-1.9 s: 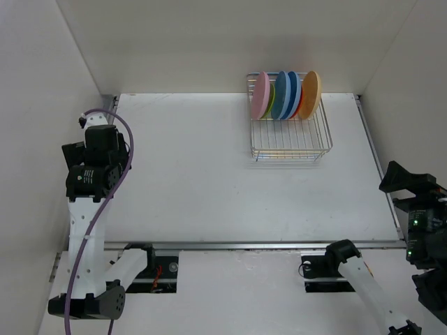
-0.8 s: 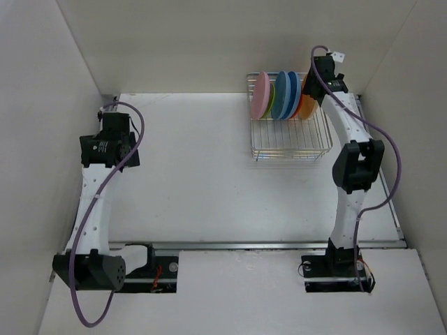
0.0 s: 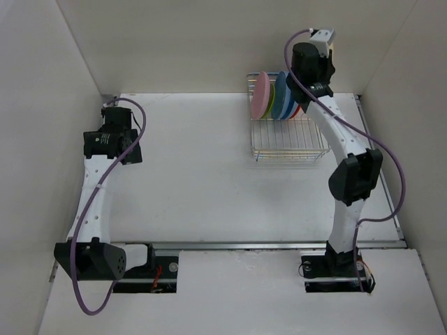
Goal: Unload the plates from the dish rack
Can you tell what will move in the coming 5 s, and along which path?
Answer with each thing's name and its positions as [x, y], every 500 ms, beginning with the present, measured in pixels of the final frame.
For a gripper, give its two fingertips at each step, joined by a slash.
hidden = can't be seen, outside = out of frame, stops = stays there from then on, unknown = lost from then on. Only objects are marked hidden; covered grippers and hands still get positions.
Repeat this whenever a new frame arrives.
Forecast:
yellow plate: [321, 63] [204, 98] [173, 179] [173, 186] stops
small red-orange plate: [295, 102] [295, 102] [295, 102] [295, 102] [295, 102] [295, 102] [295, 102] [297, 101] [310, 81] [274, 97] [236, 174]
robot's left gripper: [96, 164]/[128, 160] [94, 165]/[126, 160] [93, 165]/[125, 160] [93, 165]/[126, 160] [102, 167]/[134, 163] [105, 166]/[137, 164] stops
robot's right gripper: [334, 68]/[335, 68] [231, 88]/[233, 88] [190, 176]/[191, 176] [193, 175]/[204, 173] [221, 136]/[240, 133] [306, 96]/[313, 98] [305, 97]/[311, 99] [302, 102]/[303, 102] [321, 88]/[321, 88] [301, 96]/[301, 96] [251, 197]/[251, 197]

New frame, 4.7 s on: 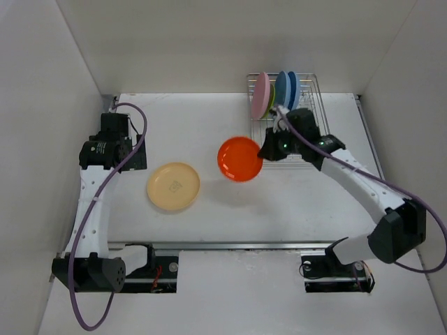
small red-orange plate: [240, 159] [233, 189] [230, 207] stops
blue plate: [291, 96] [291, 96] [291, 96] [291, 96] [291, 96] [291, 96] [291, 96] [294, 94] [294, 81] [245, 95] [180, 186]
robot's left gripper: [105, 167]/[137, 165] [107, 167]/[138, 165] [108, 167]/[139, 165] [110, 167]/[141, 166] [112, 167]/[142, 166] [113, 168]/[143, 167] [114, 168]/[144, 167] [114, 168]/[145, 168] [115, 168]/[145, 167] [129, 163]/[158, 165] [137, 169]/[159, 173]
robot's right gripper: [258, 154]/[258, 154] [247, 201]/[247, 201] [247, 198]/[257, 197] [288, 106]/[308, 111] [303, 93]/[315, 96] [303, 96]/[316, 100] [294, 77]/[308, 81] [302, 98]/[303, 98] [329, 76]/[330, 76] [256, 92]/[257, 91] [196, 169]/[196, 168]

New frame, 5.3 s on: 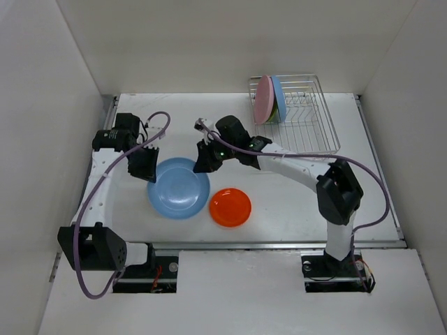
blue plate: [178, 188] [167, 188] [171, 192] stops
robot's left gripper: [153, 180]/[155, 180] [142, 182]/[144, 183] [147, 185]/[149, 186] [137, 182]/[152, 186] [128, 169]/[147, 173] [128, 166]/[148, 169] [129, 167]/[149, 170] stops
robot's right gripper: [193, 171]/[194, 170] [181, 166]/[192, 161] [195, 153]/[212, 146] [210, 140]/[231, 134] [276, 86]/[293, 89] [275, 104]/[290, 103] [287, 102]/[292, 102] [296, 96]/[296, 96] [291, 91]/[304, 93] [297, 89]/[305, 91] [298, 94]/[307, 95]

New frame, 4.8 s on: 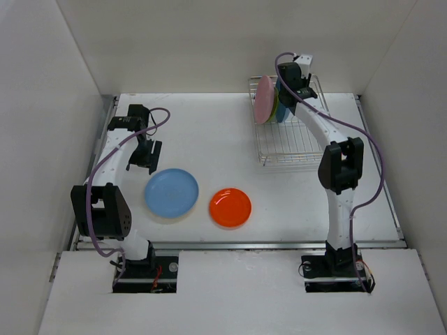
blue plate: [283, 98] [284, 98] [284, 98] [291, 81] [244, 107] [184, 164] [172, 192] stops
robot's left gripper: [130, 169]/[150, 172] [131, 169]/[150, 173] [131, 169]/[150, 173] [131, 169]/[150, 173] [132, 166]/[153, 169] [133, 168]/[158, 173] [134, 187]/[154, 192] [128, 182]/[151, 187] [121, 178]/[146, 181] stops
robot's right gripper: [296, 92]/[304, 93] [289, 78]/[306, 81] [290, 97]/[298, 98] [302, 94]/[304, 95] [287, 66]/[289, 66] [197, 170]/[198, 170] [190, 180]/[191, 179] [184, 179]/[199, 171] [239, 103]/[254, 104] [282, 91]/[291, 95] [276, 104]/[283, 107]

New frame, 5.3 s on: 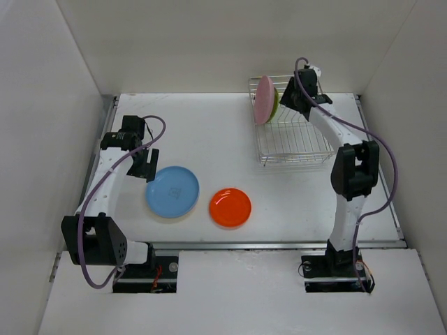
small green plate: [272, 105] [272, 105] [274, 105] [281, 91] [237, 167] [230, 203] [229, 208] stops
pink plate: [264, 100] [263, 100] [265, 100] [265, 100] [265, 100] [265, 100] [265, 100] [265, 100] [265, 100] [265, 97] [288, 61]
robot's left gripper: [123, 176]/[147, 180] [123, 176]/[147, 180] [124, 176]/[148, 180] [119, 176]/[145, 179] [115, 179]/[143, 182] [115, 179]/[142, 182] [115, 179]/[142, 182] [115, 180]/[143, 183] [115, 180]/[142, 183] [116, 179]/[143, 183] [114, 164]/[143, 168]
robot's right gripper: [283, 100]/[291, 103] [276, 98]/[284, 101] [280, 104]/[282, 104] [318, 79]/[318, 79] [246, 178]/[246, 178] [241, 195]/[241, 195] [234, 197]/[247, 191] [264, 91]/[289, 96] [264, 96]/[282, 101] [278, 99]/[280, 100] [302, 66]/[304, 67]

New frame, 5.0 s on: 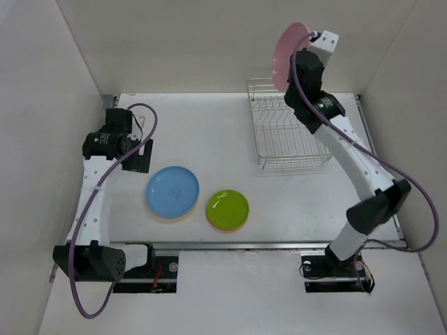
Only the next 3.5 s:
pink plate: [291, 57] [193, 166] [171, 191] stops
robot's left gripper: [114, 165]/[142, 169] [130, 163]/[157, 169] [143, 182]/[153, 184] [143, 188]/[145, 188] [133, 188]/[153, 192] [107, 170]/[137, 171] [29, 193]/[58, 168] [26, 202]/[53, 176]
robot's right gripper: [304, 66]/[306, 67] [207, 156]/[208, 155] [187, 178]/[188, 177] [183, 178]/[195, 171] [195, 156]/[212, 148] [239, 143]/[263, 141] [309, 144]/[336, 152] [308, 152]/[336, 159]

